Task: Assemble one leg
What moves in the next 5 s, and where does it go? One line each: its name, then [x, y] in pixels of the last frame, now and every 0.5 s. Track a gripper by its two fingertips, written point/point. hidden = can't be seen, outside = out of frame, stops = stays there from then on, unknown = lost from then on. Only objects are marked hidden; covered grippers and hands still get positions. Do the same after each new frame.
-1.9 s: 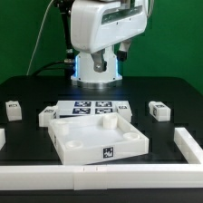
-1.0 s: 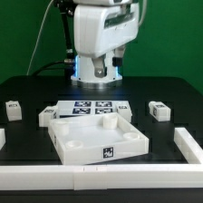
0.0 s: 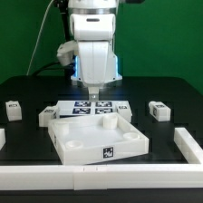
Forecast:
white square tabletop: [97, 137] [97, 137] [97, 137] [97, 137] [98, 138] [97, 139] [103, 141] [120, 144] [138, 148] [141, 150] [141, 150]
gripper: [92, 101]/[90, 91] [87, 121]/[80, 109] [89, 129]/[82, 116] [88, 131]/[81, 117] [86, 127]/[82, 120] [84, 124]/[84, 123] [91, 125]/[91, 124] [115, 128]/[115, 127] [135, 132]/[135, 131] [136, 136]/[134, 128] [136, 139]/[133, 125]

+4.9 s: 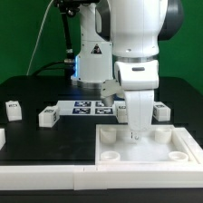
white table leg with tags: [160, 111] [160, 111] [160, 111] [160, 111] [160, 111] [160, 111] [160, 111] [160, 111] [160, 111] [159, 111] [159, 102]
gripper: [136, 139]/[133, 125] [135, 130]/[133, 117] [135, 114]/[138, 104] [130, 113]/[148, 105] [145, 109]/[170, 105] [144, 107]/[169, 103] [146, 100]/[170, 100] [146, 107]/[170, 106] [147, 109]/[169, 108] [153, 109]/[163, 108] [153, 102]/[163, 102]

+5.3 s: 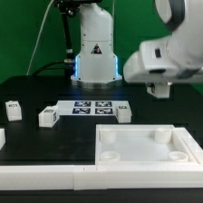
white table leg with tags: [158, 88] [159, 84] [161, 84] [162, 85] [163, 90] [164, 95] [169, 97] [174, 99] [186, 108] [187, 112] [181, 120]
gripper: [151, 83]/[162, 83] [151, 81]/[162, 81] [152, 86]/[163, 86] [157, 81]/[169, 80] [155, 89]/[167, 87] [157, 98]/[170, 97] [158, 99]/[171, 97] [165, 101]/[179, 99] [179, 112]/[193, 110] [178, 113]/[193, 112] [169, 122]/[183, 121]

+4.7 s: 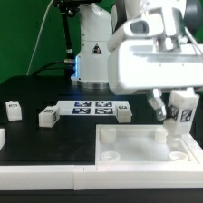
white square tabletop: [141, 150] [141, 150] [140, 150] [139, 149] [137, 148] stops
white table leg with tags: [181, 115] [182, 122] [183, 130] [182, 134] [177, 136] stops
gripper: [170, 116]/[184, 115] [170, 124]/[184, 123] [171, 132]/[185, 130] [170, 137]/[184, 135] [162, 140]/[181, 137] [156, 141]/[187, 137] [158, 131]/[190, 127] [163, 128]/[195, 124] [162, 127]/[196, 121] [161, 131]/[194, 125] [170, 129]/[186, 126]

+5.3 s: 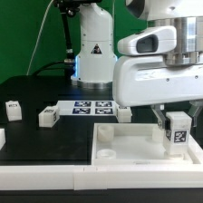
white square tabletop: [138, 148] [143, 150] stops
white table leg with tags: [177, 136] [179, 137] [180, 138] [182, 138] [182, 138] [182, 138] [183, 138] [181, 138] [179, 138] [182, 139] [182, 139]
gripper: [170, 129]/[186, 127] [170, 129]/[189, 129] [174, 127]/[188, 130] [169, 127]/[201, 130] [164, 130]/outside [166, 131]/[201, 125] [174, 129]/[191, 127] [170, 129]/[187, 130] [175, 127]/[185, 131] [168, 126]/[201, 130] [162, 132]/outside

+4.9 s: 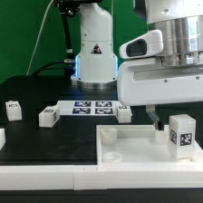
white table leg with tags: [182, 139] [182, 139] [177, 139] [179, 139] [180, 139] stops
gripper: [165, 130]/outside [160, 134]/[197, 128] [170, 133]/[187, 131] [170, 132]/[188, 133] [175, 130]/[186, 134] [180, 129]/[189, 135] [168, 127]/outside [159, 133]/[200, 131] [159, 134]/[199, 130] [170, 133]/[188, 131] [172, 132]/[187, 135]

